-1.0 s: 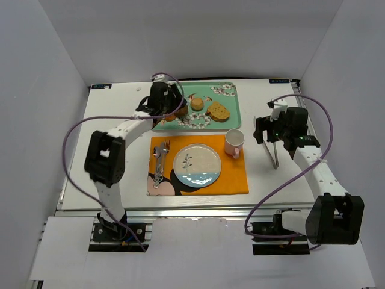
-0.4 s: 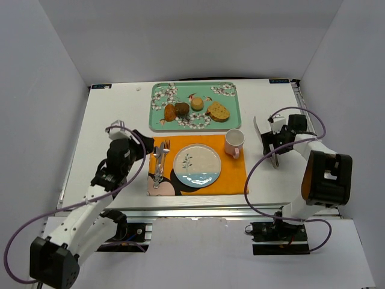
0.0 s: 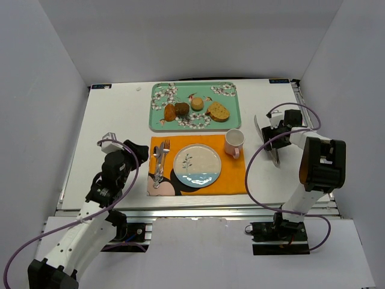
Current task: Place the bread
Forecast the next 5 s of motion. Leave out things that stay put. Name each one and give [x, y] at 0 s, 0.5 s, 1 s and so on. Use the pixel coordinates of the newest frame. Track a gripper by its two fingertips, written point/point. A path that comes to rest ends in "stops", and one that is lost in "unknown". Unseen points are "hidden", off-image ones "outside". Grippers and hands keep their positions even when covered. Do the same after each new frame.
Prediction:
metal tongs: [268, 141] [268, 137] [236, 94] [234, 97] [229, 100] [226, 117] stops
robot's right gripper: [266, 148]/[277, 145] [269, 143]/[269, 143] [240, 101]/[242, 99] [236, 103]/[240, 99] [231, 105]/[235, 100] [227, 121]/[231, 117] stops

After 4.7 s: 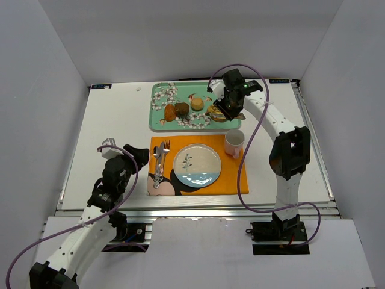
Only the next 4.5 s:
bread slice: [218, 113] [217, 113] [216, 112] [208, 110] [198, 135] [197, 163] stops
metal tongs: [226, 114] [226, 115] [226, 116] [224, 117] [223, 140] [223, 163] [222, 163] [242, 126] [265, 122] [276, 137]
robot's left gripper: [137, 156]/[147, 149] [137, 155]/[147, 149] [137, 156]/[147, 149] [137, 155]/[147, 149] [133, 151]/[143, 144] [130, 152]/[140, 145] [128, 154]/[139, 146] [136, 147]/[136, 147] [153, 148]/[157, 145] [154, 147]/[160, 143]
robot's right gripper: [228, 119]/[233, 114] [228, 121]/[232, 116] [230, 121]/[233, 119] [228, 117]/[230, 115] [226, 148]/[227, 145] [229, 167]/[229, 162] [227, 169]/[228, 162] [229, 132]/[230, 132] [274, 140]/[276, 140] [270, 147]/[284, 148]

